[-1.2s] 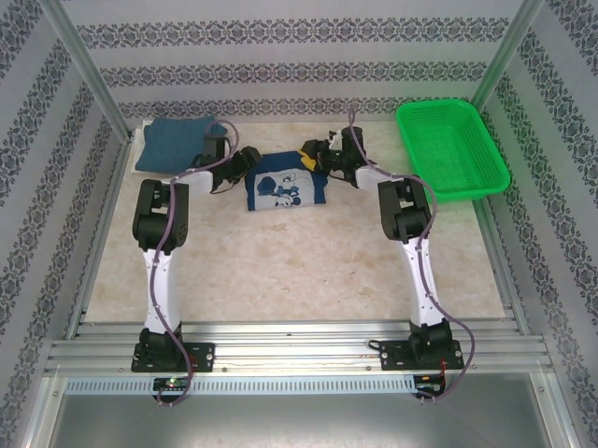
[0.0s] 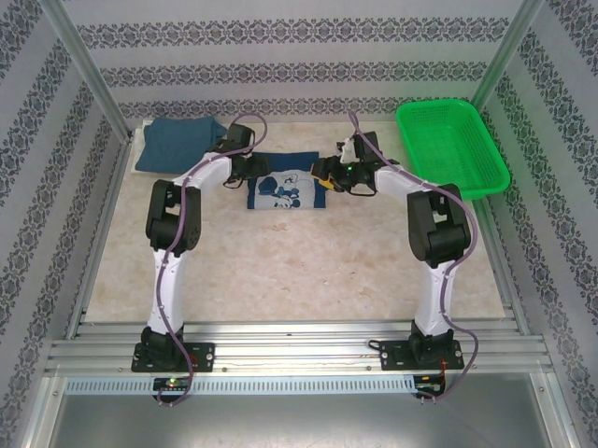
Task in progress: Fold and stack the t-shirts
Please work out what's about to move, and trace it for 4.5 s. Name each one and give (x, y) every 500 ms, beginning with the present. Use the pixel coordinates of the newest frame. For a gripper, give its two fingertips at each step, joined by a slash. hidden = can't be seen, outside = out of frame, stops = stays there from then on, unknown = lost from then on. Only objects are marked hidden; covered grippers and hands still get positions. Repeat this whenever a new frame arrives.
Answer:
navy t-shirt with cartoon print: (287, 181) (287, 180) (277, 164) (247, 149) (222, 144) (202, 144) (182, 144) (171, 146) stops
robot's left gripper: (240, 176)/(263, 171) (262, 174)/(263, 174) (261, 146)/(262, 146) (237, 119)/(238, 119) (194, 115)/(196, 115) (165, 122)/(167, 122) (145, 125)/(146, 125) (119, 129)/(147, 123) (79, 98)/(113, 84) (159, 227)/(192, 220)
robot's right gripper: (311, 174)/(320, 181) (315, 175)/(324, 182) (319, 183)/(328, 190) (320, 185)/(328, 191) (319, 190)/(328, 197) (318, 196)/(326, 202) (311, 201)/(320, 207) (307, 207)/(316, 213) (352, 181)/(380, 186) (404, 226)/(437, 234)

